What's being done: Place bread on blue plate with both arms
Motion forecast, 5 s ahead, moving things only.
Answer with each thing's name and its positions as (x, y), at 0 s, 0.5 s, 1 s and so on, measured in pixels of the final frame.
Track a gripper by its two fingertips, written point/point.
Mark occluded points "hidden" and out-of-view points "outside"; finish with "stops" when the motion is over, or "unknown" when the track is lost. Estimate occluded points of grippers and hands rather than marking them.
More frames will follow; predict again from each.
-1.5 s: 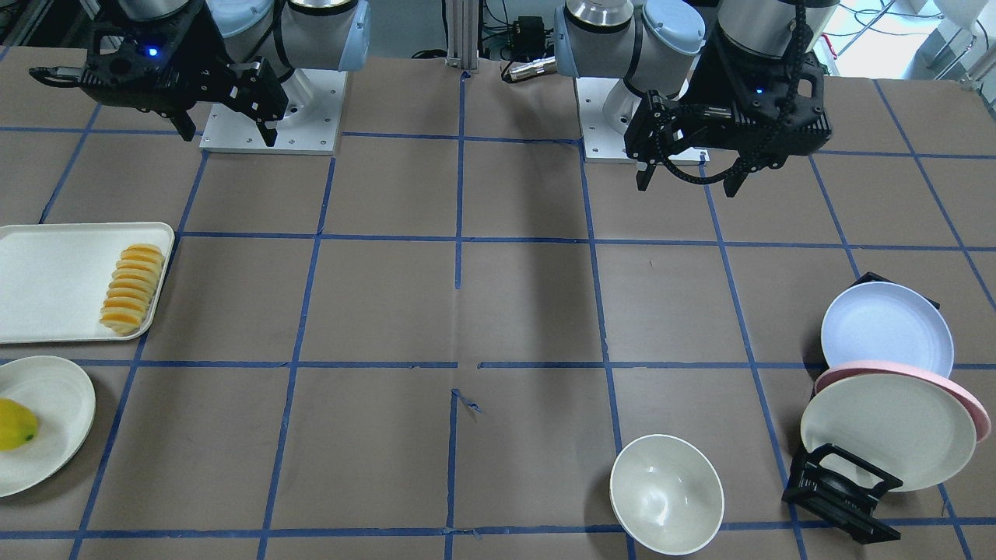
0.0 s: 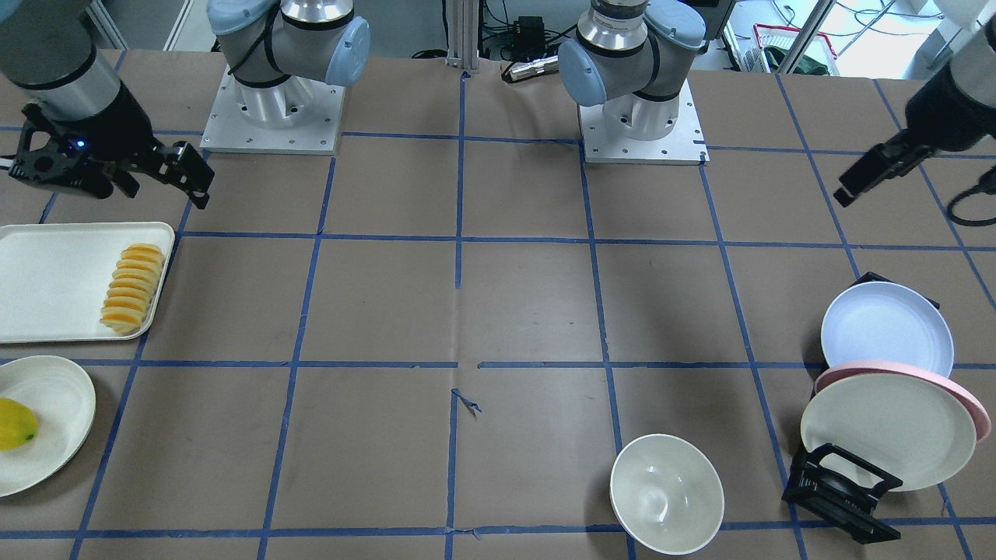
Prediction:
ridged yellow bread loaf: (132, 288) (132, 288) (132, 288) (132, 288) (132, 288) (129, 286) (117, 278) (104, 270) (109, 270) (136, 275) (179, 277)
blue plate: (887, 331) (887, 331) (887, 331) (886, 332) (885, 333) (887, 329) (897, 310) (907, 291) (877, 259) (763, 249) (607, 294)
robot's left gripper: (892, 173)/(838, 200) (952, 199)/(920, 234) (955, 255)/(927, 290) (935, 280)/(910, 309) (920, 290)/(904, 309) (910, 300)/(910, 300) (917, 299)/(917, 299) (946, 271)/(946, 271) (943, 204)/(943, 204) (822, 194)/(822, 194) (647, 270)/(647, 270)
robot's right gripper: (206, 203)/(141, 192) (154, 256)/(95, 246) (138, 293)/(78, 284) (148, 299)/(90, 291) (149, 296)/(91, 288) (150, 295)/(100, 287) (135, 290)/(117, 287) (119, 280)/(110, 278) (98, 271)/(89, 270) (138, 282)/(131, 281) (177, 282)/(170, 281)

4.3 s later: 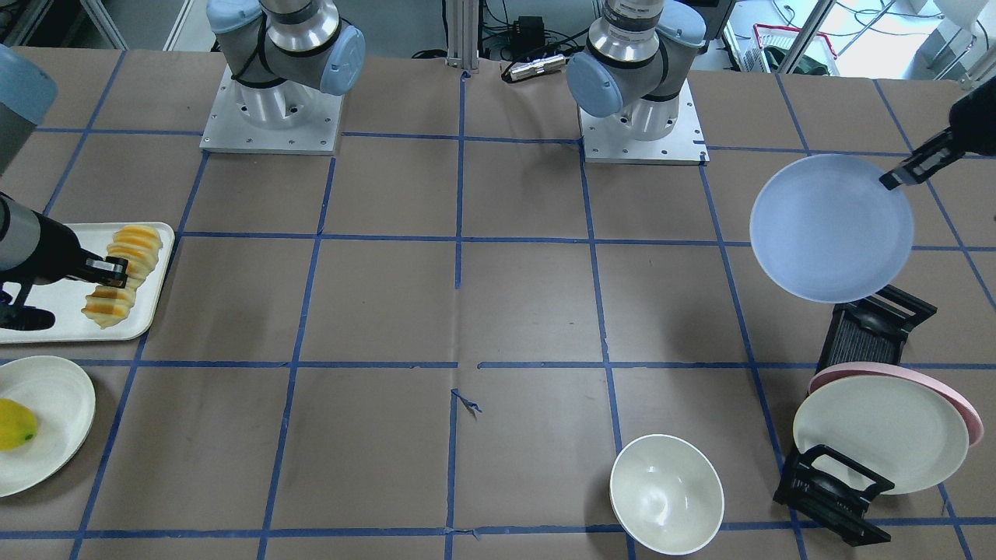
ridged yellow bread loaf: (123, 275) (158, 275) (222, 280) (290, 286) (349, 298) (403, 314) (457, 329) (470, 332) (476, 332) stops
blue plate: (831, 229) (647, 283) (559, 307) (485, 326) (460, 333) stops
robot's left gripper: (883, 185)/(883, 185) (701, 240)/(701, 240) (578, 291)/(578, 291) (520, 300)/(520, 300) (555, 314)/(534, 319) (654, 272)/(605, 276) (711, 206)/(646, 204) (728, 171)/(653, 167) (719, 173)/(644, 168) (718, 181)/(642, 176) (717, 183)/(641, 178)
robot's right gripper: (123, 281)/(116, 280) (158, 281)/(151, 280) (221, 285)/(214, 284) (293, 287)/(286, 286) (359, 313)/(352, 312) (424, 330)/(417, 330) (463, 332)/(457, 332) (477, 328)/(463, 327) (490, 329)/(444, 327) (445, 334)/(384, 330) (333, 282)/(264, 276)

